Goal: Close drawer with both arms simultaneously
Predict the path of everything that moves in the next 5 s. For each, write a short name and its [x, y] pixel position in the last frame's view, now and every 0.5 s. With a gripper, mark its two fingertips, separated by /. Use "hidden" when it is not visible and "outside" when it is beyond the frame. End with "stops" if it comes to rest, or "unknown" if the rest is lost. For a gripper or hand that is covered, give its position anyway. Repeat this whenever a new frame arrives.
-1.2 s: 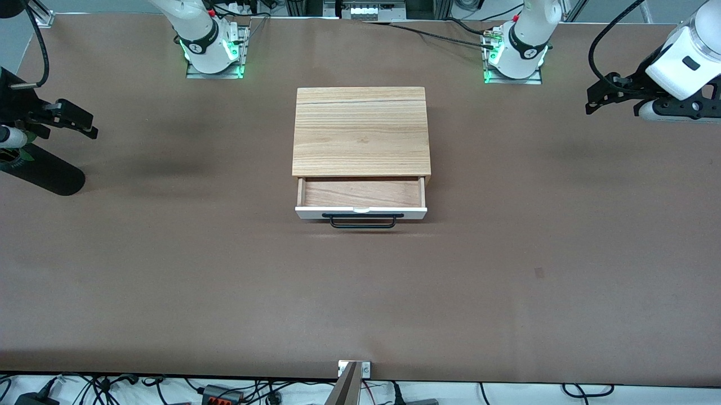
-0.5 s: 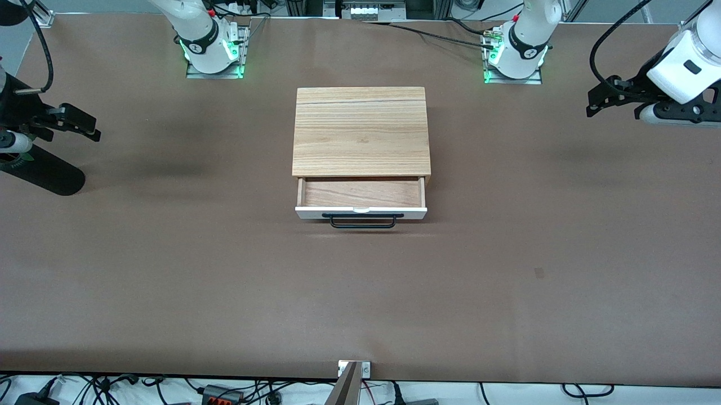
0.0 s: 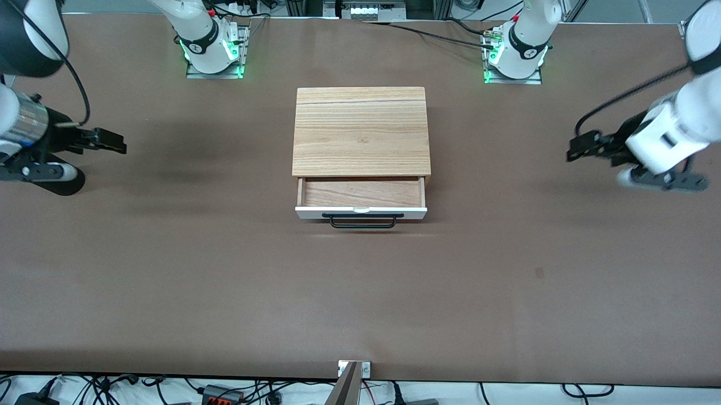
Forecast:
white-fronted wooden drawer with black handle: [362, 178] [362, 178] [362, 178] [362, 178] [362, 178] [362, 176] [362, 165] [362, 148] stops
robot's left gripper: [566, 159]/[606, 164] [496, 193]/[531, 203] [462, 233]/[492, 241] [426, 230]/[456, 238] [415, 223]/[444, 233] [417, 218]/[445, 227] [413, 204]/[441, 214] [405, 190]/[432, 200] [407, 186]/[434, 196] [423, 207]/[451, 216] [494, 217]/[527, 230]
robot's right gripper: [84, 150]/[124, 150] [138, 198]/[175, 196] [215, 231]/[243, 228] [251, 233]/[278, 228] [275, 232]/[302, 226] [281, 222]/[308, 216] [284, 210]/[310, 204] [286, 194]/[311, 187] [287, 192]/[312, 185] [280, 201]/[305, 194] [186, 208]/[215, 203]

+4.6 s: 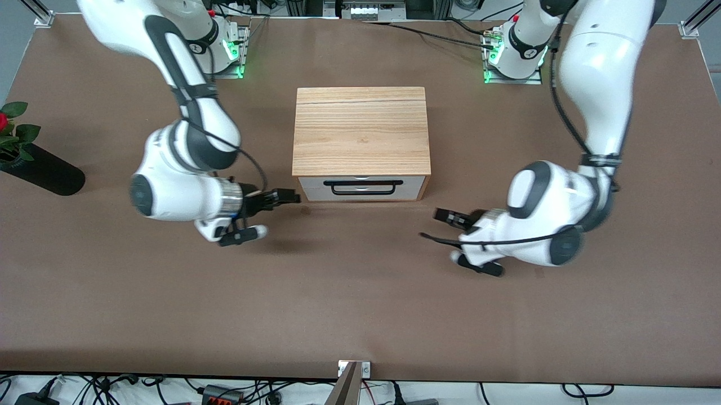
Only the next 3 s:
robot's left gripper: [437, 216]/[465, 226] [512, 218]/[546, 229] [593, 188]/[637, 196] [626, 172]/[675, 178] [633, 157]/[683, 162] [620, 118]/[668, 120] [615, 119]/[663, 122]
robot's right gripper: [271, 206]/[296, 199] [167, 203]/[198, 198] [79, 170]/[117, 171] [51, 165]/[89, 171] [59, 127]/[97, 132] [51, 131]/[88, 137] [50, 146]/[92, 147]

